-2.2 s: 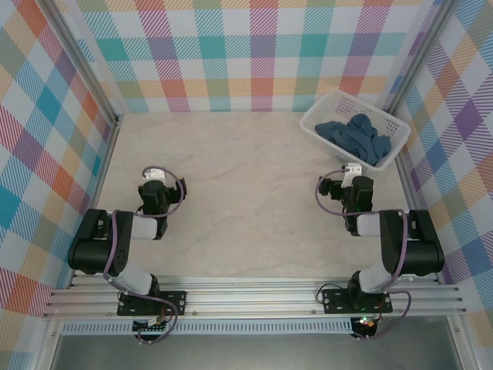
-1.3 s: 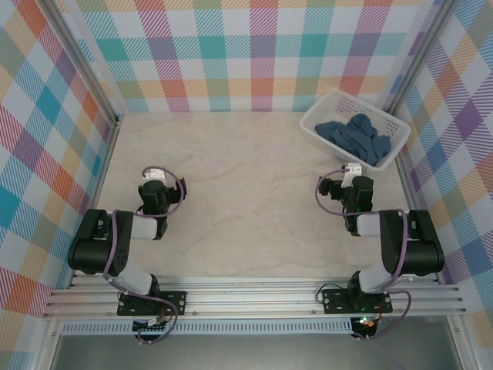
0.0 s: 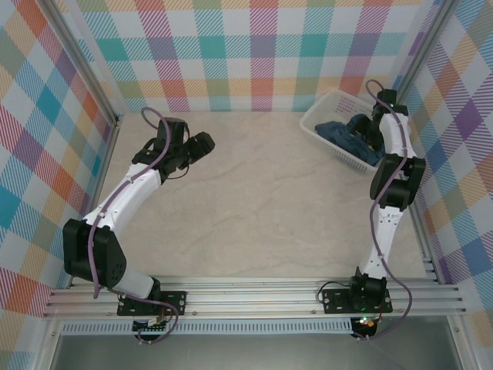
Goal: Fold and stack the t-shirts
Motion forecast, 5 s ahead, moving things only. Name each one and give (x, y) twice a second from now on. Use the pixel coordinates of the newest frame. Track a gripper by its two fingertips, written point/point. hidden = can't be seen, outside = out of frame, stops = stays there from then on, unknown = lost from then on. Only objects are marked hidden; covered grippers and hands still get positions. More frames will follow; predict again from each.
blue t-shirt: (356, 139) (356, 139) (330, 77) (254, 122) (248, 177) (248, 177) (248, 177) (240, 174) (226, 171) (212, 168) (204, 165)
white plastic laundry basket: (355, 130) (355, 130) (355, 130) (355, 130) (355, 130) (355, 130) (355, 130) (357, 130) (361, 130) (364, 130) (366, 129)
robot's left gripper: (192, 155)/(209, 143) (190, 154)/(205, 144) (184, 155)/(200, 144) (149, 147)/(167, 132) (162, 171)/(179, 157) (207, 217)/(223, 204) (213, 217)/(214, 217) (181, 202)/(182, 201) (175, 189)/(176, 188) (167, 146)/(168, 145) (162, 86)/(163, 85)
robot's right gripper: (354, 135)/(369, 145) (357, 136)/(357, 137) (342, 36)/(342, 36) (234, 87)/(234, 87) (214, 166)/(221, 169) (286, 164)/(297, 168) (300, 160)/(310, 165) (308, 143)/(315, 147) (290, 180)/(300, 185) (297, 169)/(297, 169) (302, 112)/(302, 112)

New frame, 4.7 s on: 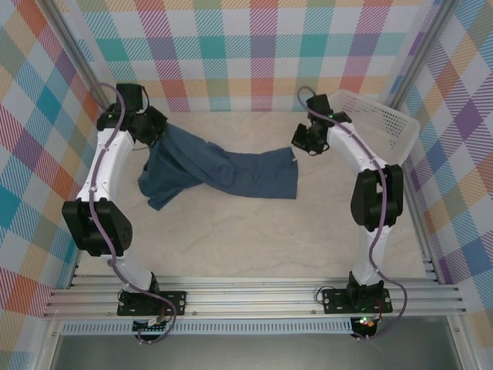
blue t-shirt: (206, 166) (202, 163) (199, 160) (199, 161) (201, 160) (210, 148) (206, 134) (226, 176) (229, 167) stops
robot's left gripper: (163, 129)/(163, 128) (165, 104)/(165, 103) (140, 173)/(141, 172) (141, 175)/(141, 175) (141, 169)/(141, 169) (145, 133)/(146, 132) (142, 133)/(143, 132) (156, 174)/(157, 173) (161, 160)/(173, 149) (217, 196)/(229, 190) (226, 190)/(226, 190)
robot's right gripper: (299, 146)/(299, 146) (290, 132)/(290, 132) (261, 167)/(269, 170) (255, 160)/(261, 162) (261, 160)/(261, 160) (282, 104)/(282, 104) (305, 112)/(305, 112) (313, 178)/(313, 178) (316, 154)/(316, 154) (311, 164)/(311, 164) (311, 164)/(311, 164)

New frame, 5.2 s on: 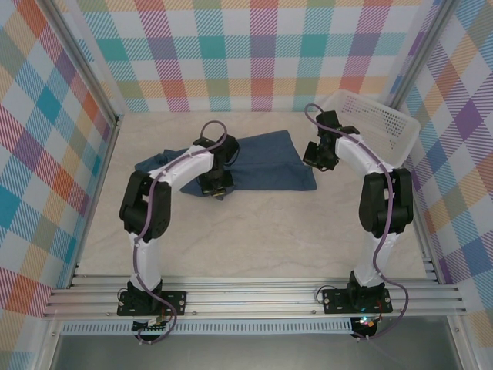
blue t-shirt: (230, 166) (226, 171) (223, 178) (226, 174) (233, 160) (232, 160) (229, 166) (226, 175) (220, 174) (215, 165) (220, 141)
robot's left gripper: (218, 194)/(218, 194) (223, 227)/(225, 228) (204, 213)/(216, 210) (198, 194)/(202, 192) (203, 176)/(212, 171) (225, 230)/(236, 225) (231, 230)/(232, 230) (175, 216)/(175, 216) (120, 149)/(120, 149) (91, 45)/(91, 45) (144, 74)/(144, 74)
robot's right gripper: (311, 164)/(311, 164) (312, 164)/(312, 164) (316, 167)/(316, 167) (319, 149)/(319, 149) (322, 139)/(322, 139) (322, 151)/(322, 151) (320, 157)/(320, 157) (319, 175)/(319, 175) (324, 149)/(324, 149) (336, 90)/(336, 90) (307, 84)/(307, 84)

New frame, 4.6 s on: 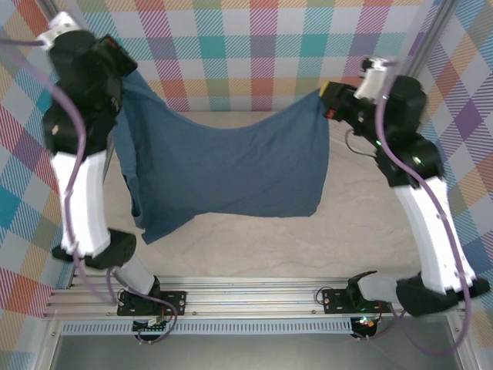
blue t-shirt: (214, 163) (221, 136) (211, 119) (209, 136) (210, 159) (205, 172) (200, 186) (217, 173) stops
robot's left gripper: (107, 44)/(107, 44) (141, 70)/(141, 70) (100, 53)/(100, 53) (46, 10)/(46, 9) (153, 101)/(168, 86) (157, 148)/(168, 139) (177, 171)/(184, 165) (194, 150)/(204, 141) (148, 188)/(161, 175) (154, 249)/(165, 237) (163, 270)/(174, 261)
robot's right gripper: (325, 85)/(325, 85) (311, 77)/(311, 77) (331, 72)/(331, 72) (362, 52)/(362, 52) (295, 97)/(305, 102) (271, 151)/(279, 154) (262, 172)/(268, 174) (285, 154)/(292, 157) (289, 140)/(298, 144) (297, 191)/(305, 196) (300, 204)/(308, 209)

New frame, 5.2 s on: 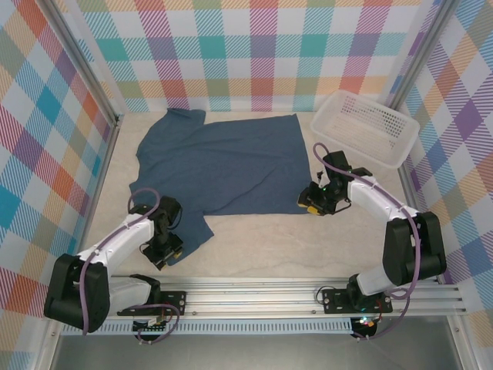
blue t-shirt: (217, 173) (217, 173) (217, 173) (217, 173) (218, 174) (218, 174) (218, 177) (219, 185) (220, 186) (222, 180) (223, 173)
robot's left gripper: (165, 265)/(175, 257) (173, 258)/(173, 258) (166, 250)/(166, 250) (165, 251)/(165, 251) (165, 250)/(165, 250) (165, 250)/(165, 250) (165, 249)/(165, 249) (166, 258)/(166, 258) (166, 248)/(166, 248) (172, 197)/(173, 197) (167, 177)/(167, 177)
robot's right gripper: (300, 204)/(308, 209) (305, 206)/(313, 210) (312, 213)/(319, 217) (312, 209)/(315, 211) (312, 209)/(318, 212) (316, 207)/(324, 212) (316, 213)/(318, 215) (318, 213)/(318, 213) (323, 227)/(323, 227) (318, 204)/(318, 204) (319, 193)/(319, 193)

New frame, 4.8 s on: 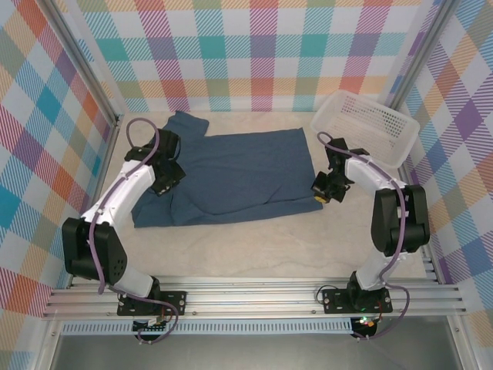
blue t-shirt: (223, 174) (223, 172) (223, 169) (223, 167) (223, 167) (223, 167) (226, 173) (230, 178) (233, 183) stops
robot's left gripper: (170, 184)/(170, 183) (168, 171)/(168, 171) (159, 169)/(159, 169) (159, 166)/(159, 166) (162, 162)/(162, 162) (150, 162)/(160, 155) (154, 201)/(155, 200) (163, 204)/(164, 203) (181, 211)/(189, 203) (190, 214)/(194, 210) (195, 200)/(195, 200)
robot's right gripper: (319, 199)/(319, 199) (319, 192)/(319, 192) (318, 186)/(318, 186) (316, 180)/(316, 180) (315, 180)/(315, 180) (310, 173)/(318, 177) (299, 193)/(303, 195) (307, 204)/(312, 206) (293, 191)/(303, 195) (283, 183)/(291, 188) (283, 183)/(290, 187)

